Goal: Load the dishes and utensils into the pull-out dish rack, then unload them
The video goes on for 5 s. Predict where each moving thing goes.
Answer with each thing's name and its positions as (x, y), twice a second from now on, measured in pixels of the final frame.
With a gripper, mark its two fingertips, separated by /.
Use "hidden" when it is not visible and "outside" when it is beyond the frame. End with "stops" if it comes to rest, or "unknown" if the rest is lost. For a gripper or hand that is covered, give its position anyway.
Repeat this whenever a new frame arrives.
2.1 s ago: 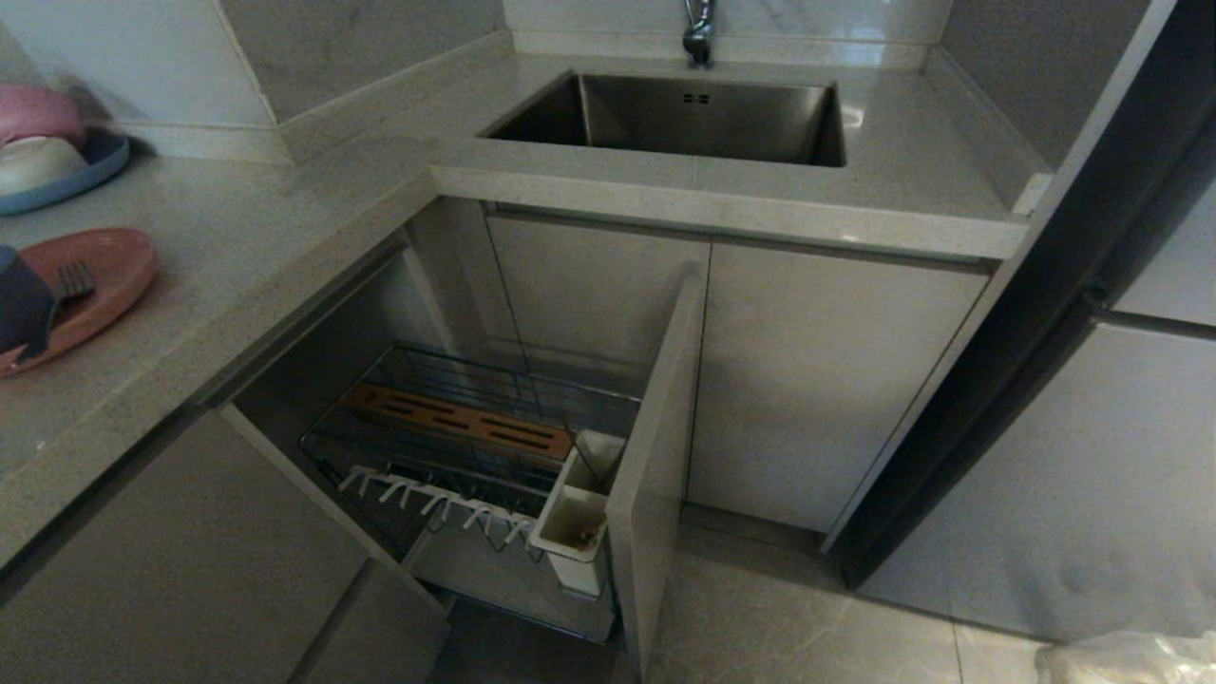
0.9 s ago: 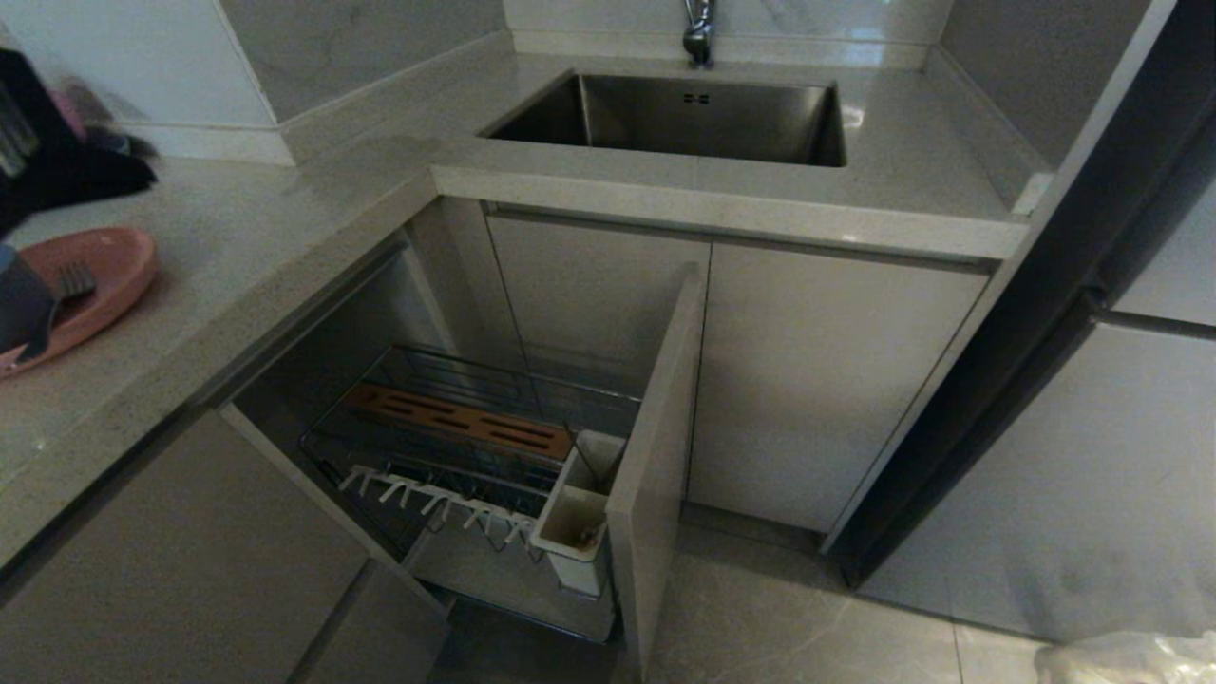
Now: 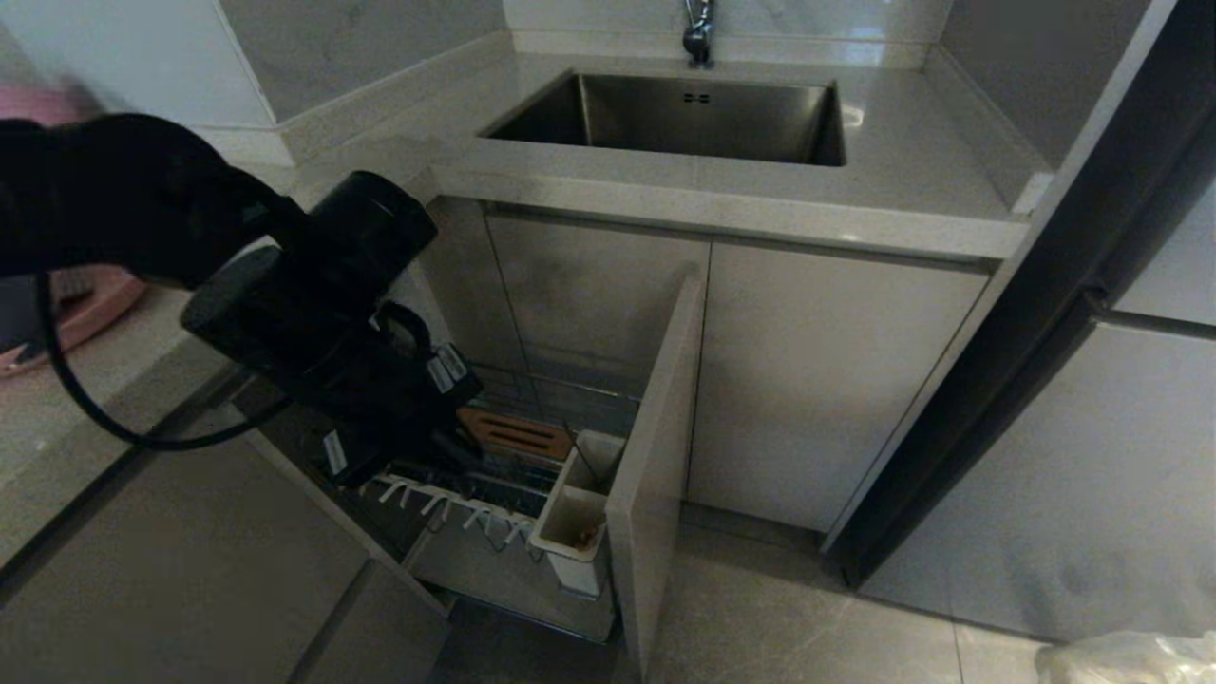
robot's left gripper: (462, 460)/(473, 451) (490, 517)/(549, 468) (514, 554)/(587, 492) (534, 579)/(612, 510) (546, 593)/(626, 523) (552, 593)/(631, 525) (555, 592)/(632, 524) (574, 575)/(613, 541) (591, 561)/(597, 556) (589, 552)/(595, 547) (583, 539)/(589, 533)

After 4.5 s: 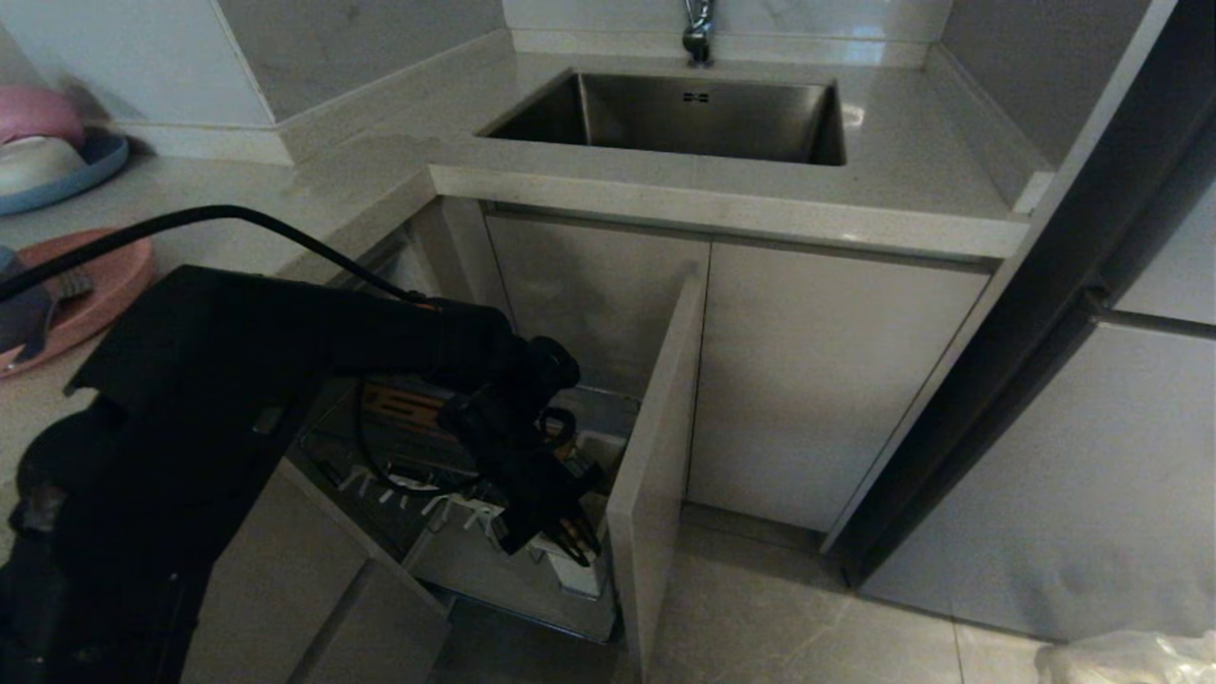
wooden chopsticks: (578, 542) (574, 530) (571, 519) (567, 508) (561, 495) (554, 481) (548, 473) (542, 466) (535, 457) (528, 446) (523, 435)
robot's left gripper: (589, 553)/(595, 548) (583, 540)/(589, 534) (579, 525)/(585, 519) (573, 513)/(580, 507) (568, 503)/(574, 497) (560, 489)/(567, 483) (553, 477)/(560, 470) (548, 475)/(556, 468) (547, 471)/(554, 464) (536, 453)/(543, 445) (531, 451)/(538, 443)

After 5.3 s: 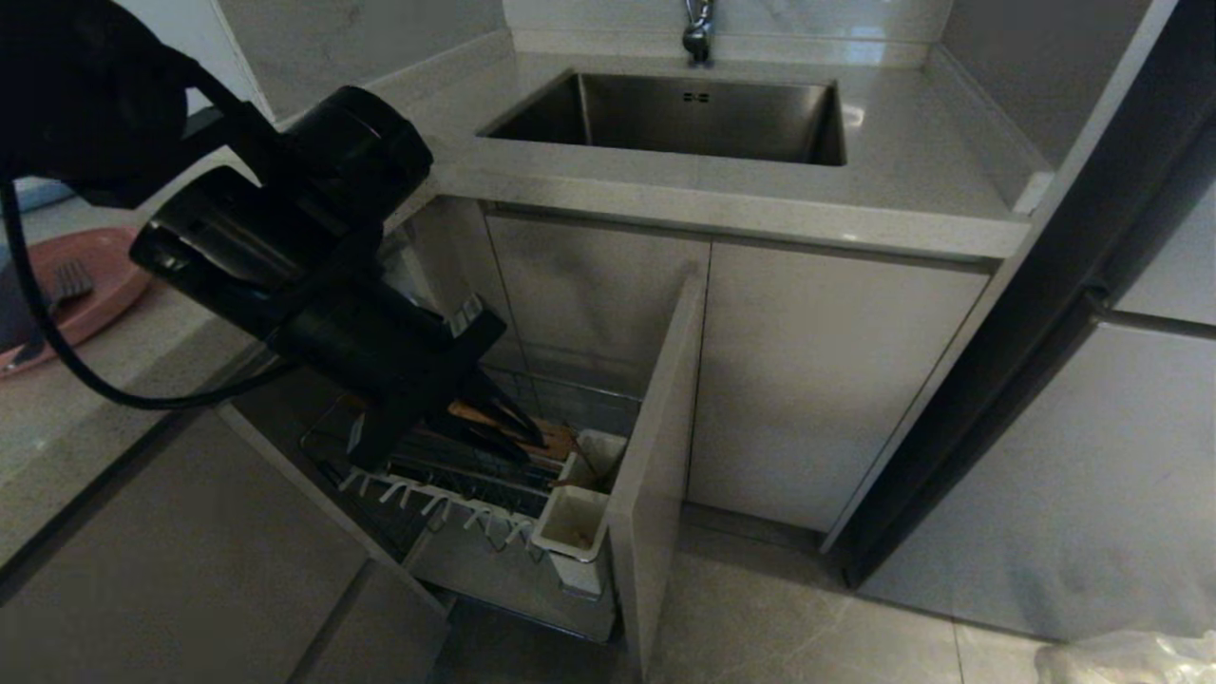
wooden chopsticks: (521, 429) (507, 415) (481, 389) (407, 323) (282, 229) (161, 174) (51, 120) hidden hidden hidden hidden
robot's left gripper: (526, 445)/(534, 436) (519, 437)/(527, 428) (497, 412)/(505, 403) (436, 359)/(443, 347) (314, 248)/(320, 234) (204, 204)/(211, 189) (99, 156)/(107, 144) (34, 144)/(42, 134) (39, 198)/(47, 190) (67, 231)/(76, 224) (87, 247)/(95, 240)

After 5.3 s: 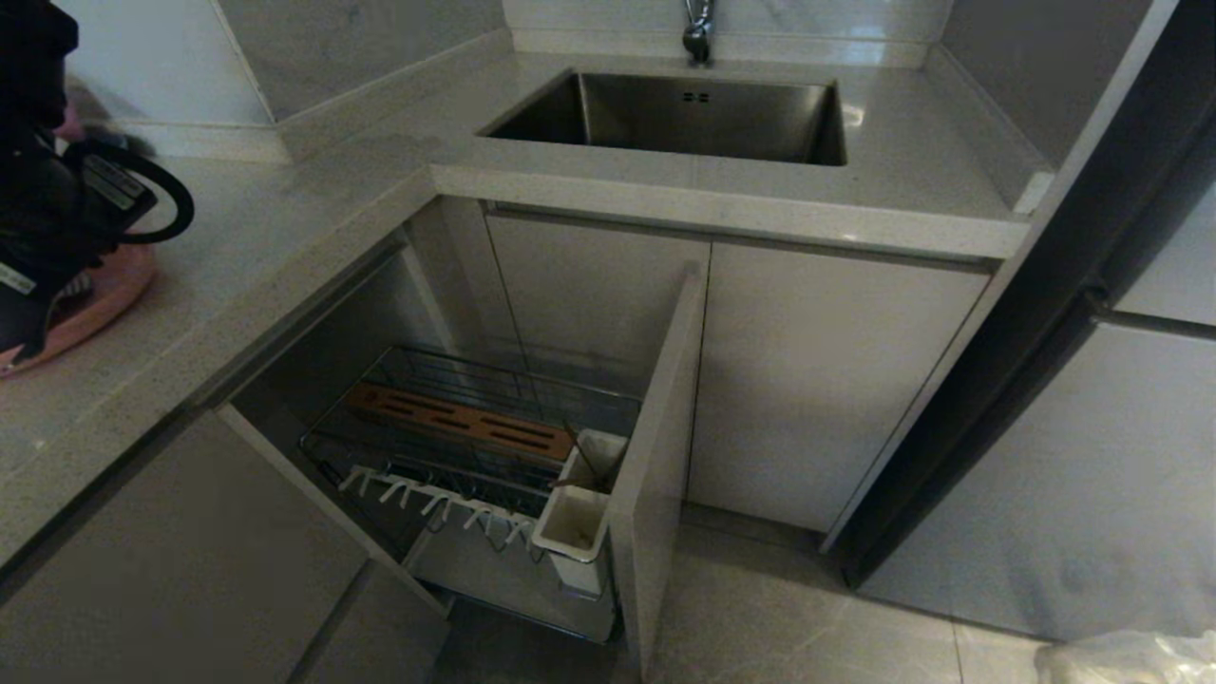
robot's left gripper: (87, 252)/(95, 245) (81, 255)/(90, 249) (81, 256)/(89, 249) (77, 253)/(85, 246) (44, 274)/(108, 224) outside/(91, 186) outside/(85, 148) (97, 165)/(100, 162) (357, 154)/(359, 152) (606, 311)/(608, 309) (679, 424)/(681, 423)

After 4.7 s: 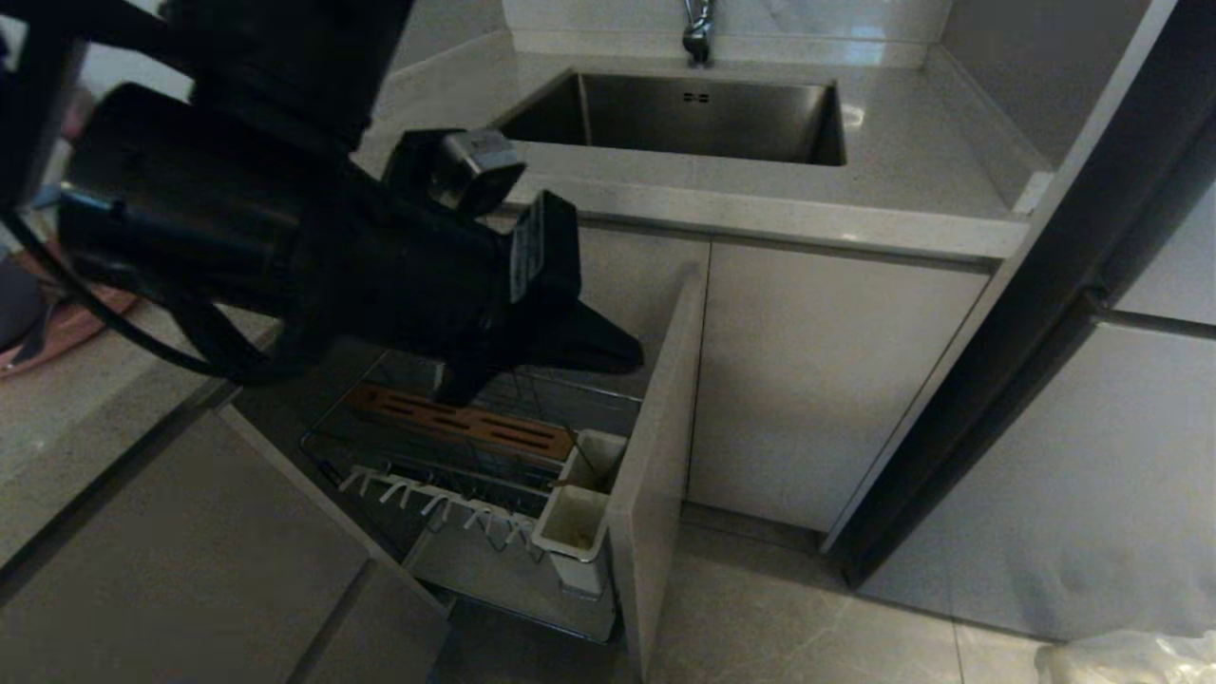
pull-out dish rack drawer: (517, 475) (517, 475) (517, 475) (504, 471) (464, 458) (415, 440) (378, 424) stops
robot's left gripper: (635, 352)/(637, 351) (672, 431)/(675, 430) (658, 436)/(660, 435) (636, 424)/(638, 424) (566, 383)/(568, 383) (453, 360)/(455, 360) (426, 356)/(428, 356) (367, 274)/(369, 273) outside outside outside

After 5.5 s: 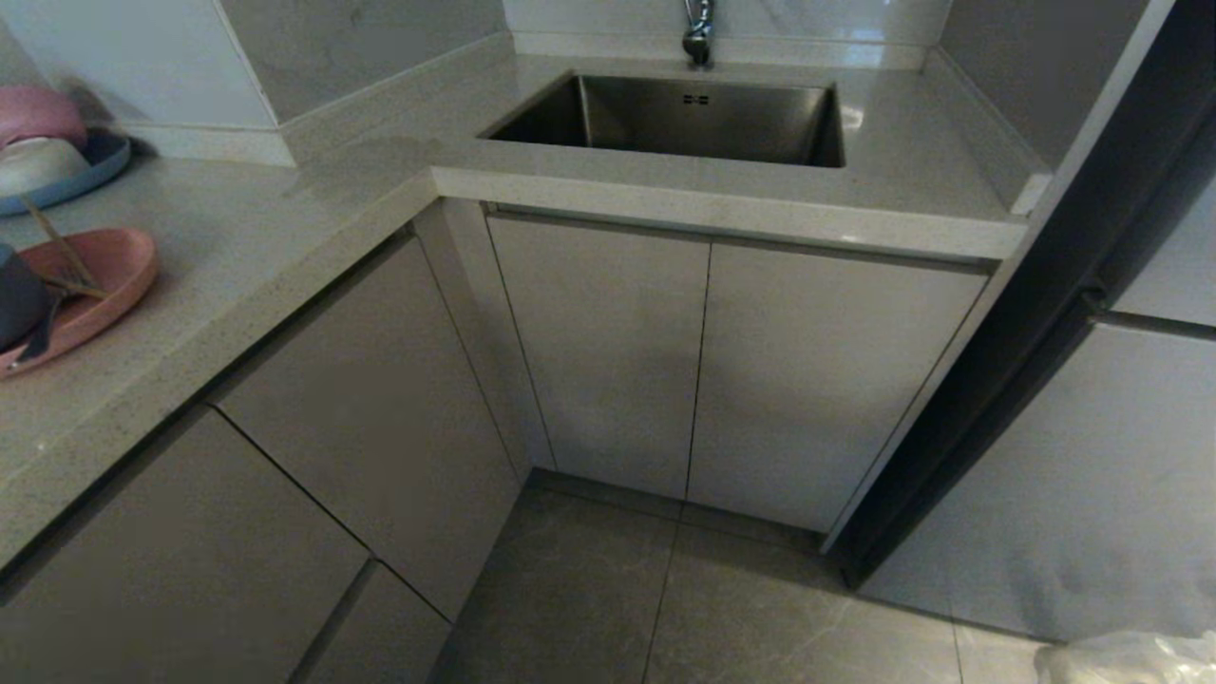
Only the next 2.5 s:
wooden chopsticks: (57, 272) (80, 273) (139, 291) (193, 315) (241, 340) (264, 353)
pull-out dish rack drawer: (372, 420) (380, 430) (395, 452) (413, 478) (429, 502) (436, 518)

